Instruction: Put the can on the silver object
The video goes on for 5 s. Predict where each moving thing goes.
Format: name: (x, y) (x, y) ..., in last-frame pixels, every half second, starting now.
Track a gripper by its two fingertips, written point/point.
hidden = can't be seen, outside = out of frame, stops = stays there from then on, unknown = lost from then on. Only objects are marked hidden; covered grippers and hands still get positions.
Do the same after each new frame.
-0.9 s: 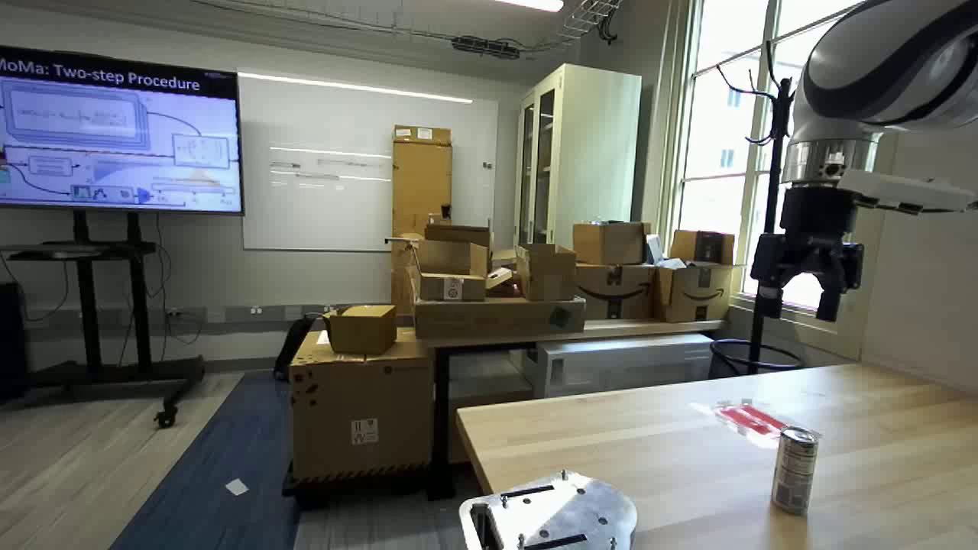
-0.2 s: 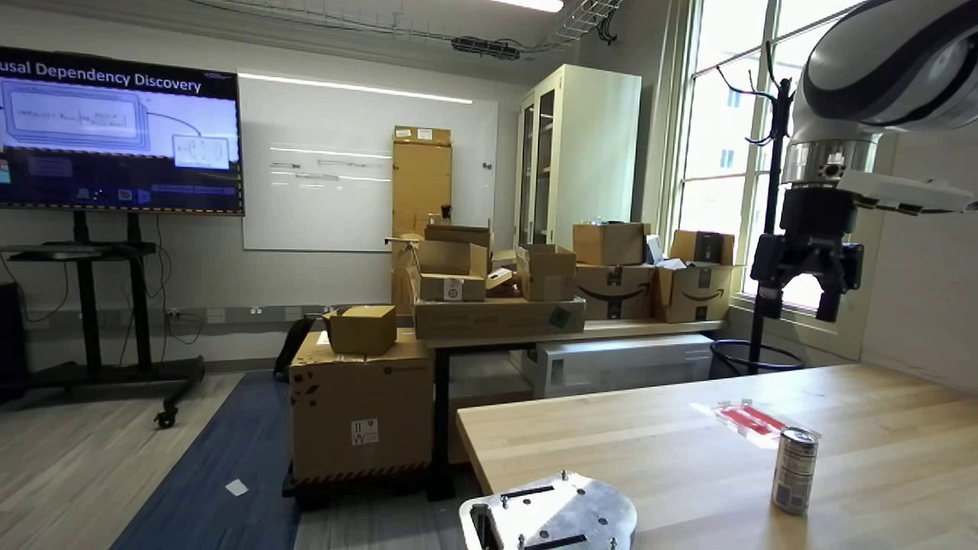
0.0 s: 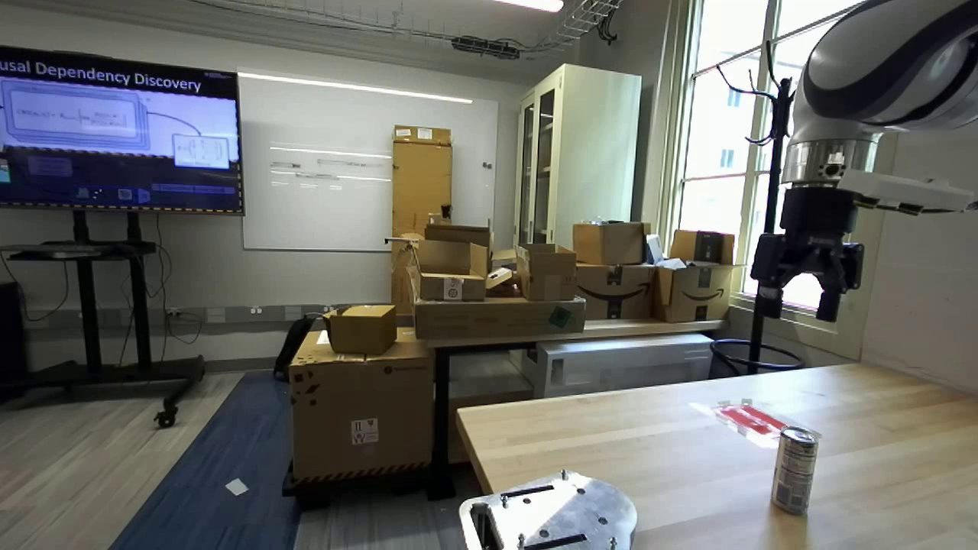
slim silver can: (795, 471) (795, 471) (795, 471) (795, 471) (795, 471) (795, 471) (795, 471) (793, 468) (792, 465) (789, 460) (772, 417)
gripper: (821, 319)/(774, 318) (829, 320)/(780, 317) (847, 329)/(794, 324) (845, 363)/(791, 356) (819, 398)/(767, 393) (820, 425)/(769, 420) (821, 441)/(769, 437) (824, 454)/(772, 450) (821, 466)/(777, 463) (811, 460)/(779, 458) (805, 409)/(775, 410)

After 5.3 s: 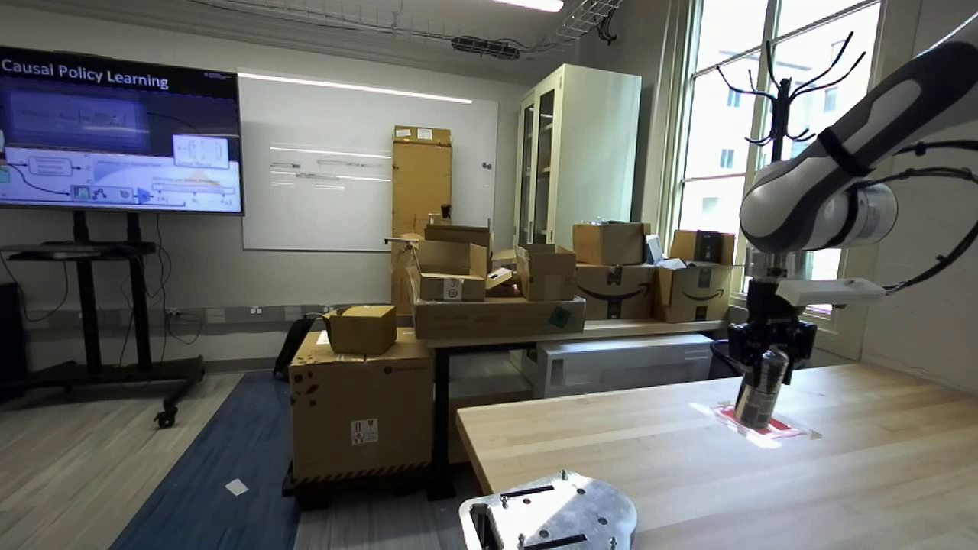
slim silver can: (761, 388) (724, 373) (694, 379) (657, 401) (620, 425) (593, 449) (581, 467) stops
gripper: (781, 383)/(754, 386) (740, 360)/(717, 367) (711, 366)/(692, 376) (673, 389)/(658, 401) (631, 410)/(615, 423) (606, 435)/(591, 448) (594, 453)/(579, 468) (592, 452)/(573, 471) (592, 431)/(568, 453) (614, 373)/(585, 384) (700, 349)/(666, 352)

